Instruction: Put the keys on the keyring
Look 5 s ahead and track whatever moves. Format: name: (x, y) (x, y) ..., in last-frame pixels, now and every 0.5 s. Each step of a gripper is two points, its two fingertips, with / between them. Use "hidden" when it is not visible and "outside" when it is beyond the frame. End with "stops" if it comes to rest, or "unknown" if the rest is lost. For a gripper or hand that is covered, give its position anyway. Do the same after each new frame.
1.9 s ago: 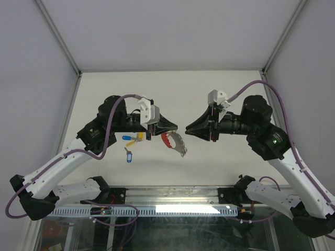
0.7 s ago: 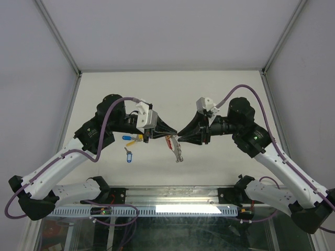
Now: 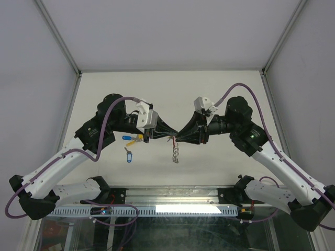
metal keyring holder with red handle: (175, 148) (174, 148) (177, 146) (179, 144) (181, 145) (182, 149) (183, 154) (181, 153) (181, 154) (181, 153) (182, 150)
yellow-headed key: (171, 138) (171, 137) (174, 135) (177, 134) (178, 136) (178, 140) (179, 144) (179, 144) (179, 142) hidden hidden
robot's left gripper: (178, 133)/(178, 134) (178, 133)/(178, 134) (177, 131)/(177, 132) (177, 130)/(176, 130) (175, 124)/(175, 133) (179, 128)/(177, 140) (181, 135)/(178, 145) (181, 140)/(179, 145) (180, 142)/(180, 143) (180, 140)/(180, 141) (179, 137)/(179, 137)
robot's right gripper: (175, 139)/(175, 137) (174, 139)/(174, 139) (178, 138)/(178, 138) (181, 134)/(181, 134) (182, 133)/(182, 133) (182, 142)/(182, 142) (183, 145)/(183, 145) (182, 146)/(182, 146) (182, 146)/(182, 146) (183, 144)/(183, 144) (185, 139)/(185, 139)

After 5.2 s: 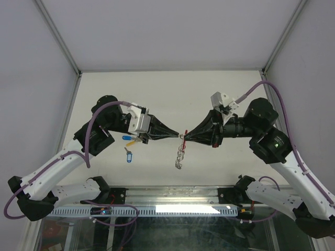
metal keyring holder with red handle: (182, 149) (182, 146) (183, 144) (181, 142) (181, 142) (182, 142) (182, 141) (180, 139) (179, 140) (177, 143) (177, 142)
robot's left gripper: (179, 135)/(179, 136) (180, 131)/(179, 136) (179, 127)/(178, 136) (182, 128)/(181, 136) (182, 129)/(181, 134) (183, 130)/(182, 132) (183, 129)/(183, 130) (180, 128)/(180, 129) (178, 129)/(178, 130) stops
robot's right gripper: (184, 137)/(184, 137) (183, 132)/(183, 132) (183, 133)/(183, 133) (182, 132)/(182, 132) (184, 131)/(184, 131) (184, 131)/(184, 131) (184, 131)/(184, 130) (186, 133)/(186, 129) (183, 134)/(183, 129) (180, 132)/(181, 128) (179, 132)/(179, 130)

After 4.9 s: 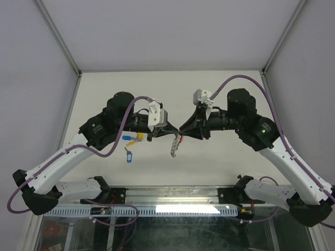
yellow-headed key: (176, 135) (176, 135) (176, 136) hidden hidden hidden hidden hidden (180, 130) (181, 132) (182, 136)
robot's left gripper: (178, 131)/(178, 132) (178, 130)/(178, 131) (179, 131)/(179, 131) (179, 129)/(179, 130) (180, 128)/(180, 130) (179, 123)/(179, 131) (182, 126)/(182, 133) (183, 129)/(183, 130) stops
robot's right gripper: (179, 133)/(179, 129) (178, 132)/(179, 131) (180, 131)/(180, 131) (182, 129)/(182, 129) (183, 126)/(183, 126) (183, 128)/(183, 128) (183, 129)/(183, 129) (183, 129)/(183, 129) (183, 133)/(184, 126) stops

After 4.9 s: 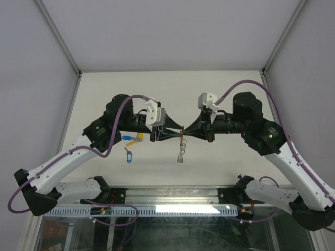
metal keyring holder with red handle: (182, 144) (184, 143) (182, 140) (184, 142) (186, 140) (187, 136) (186, 135) (185, 137) (184, 135) (185, 137) (187, 139)
robot's left gripper: (183, 129)/(183, 135) (184, 128)/(183, 135) (182, 127)/(182, 132) (183, 129)/(182, 129) (182, 129)/(182, 130) (182, 129)/(182, 130) (182, 128)/(182, 129) (181, 123)/(181, 129) (181, 121)/(182, 128) (180, 125)/(180, 131) (181, 132)/(181, 135)
robot's right gripper: (183, 132)/(183, 132) (186, 132)/(186, 132) (184, 130)/(184, 130) (185, 127)/(185, 127) (187, 124)/(187, 124) (184, 122)/(184, 122) (183, 123)/(183, 123) (188, 122)/(188, 122) (189, 120)/(189, 120) (187, 124)/(187, 124) (187, 127)/(187, 127)

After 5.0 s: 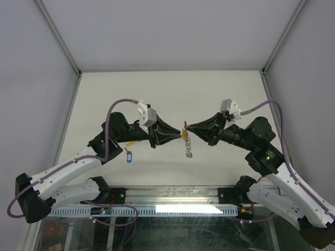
robot's left gripper: (181, 132)/(181, 135) (182, 137)/(182, 140) (185, 138)/(185, 143) (186, 136)/(186, 142) (187, 138)/(187, 144) (187, 137)/(187, 144) (189, 136)/(188, 143) (190, 136)/(189, 142) (191, 136)/(190, 142) (191, 135)/(191, 140) (191, 134)/(191, 137)

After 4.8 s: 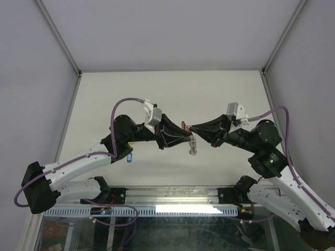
metal keyring holder with red handle: (190, 138) (190, 134) (190, 135) (190, 138) (189, 141) (185, 147) (182, 152) (181, 153) (181, 153) (179, 153) (178, 151)
robot's left gripper: (191, 135)/(191, 138) (191, 135)/(191, 135) (191, 134)/(191, 135) (191, 134)/(192, 134) (190, 129)/(190, 130) (184, 137)/(184, 138) (182, 142)/(182, 142) (182, 143)/(182, 143) (182, 143)/(182, 143) (182, 141)/(182, 144) (177, 136)/(177, 142)
robot's right gripper: (189, 127)/(189, 127) (190, 126)/(190, 126) (193, 125)/(194, 123) (197, 127)/(200, 121) (193, 131)/(194, 126) (190, 141)/(190, 138) (186, 144)/(186, 141) (184, 146)/(184, 141) (182, 145)/(182, 143) (180, 145)/(180, 145) (180, 142)/(180, 142)

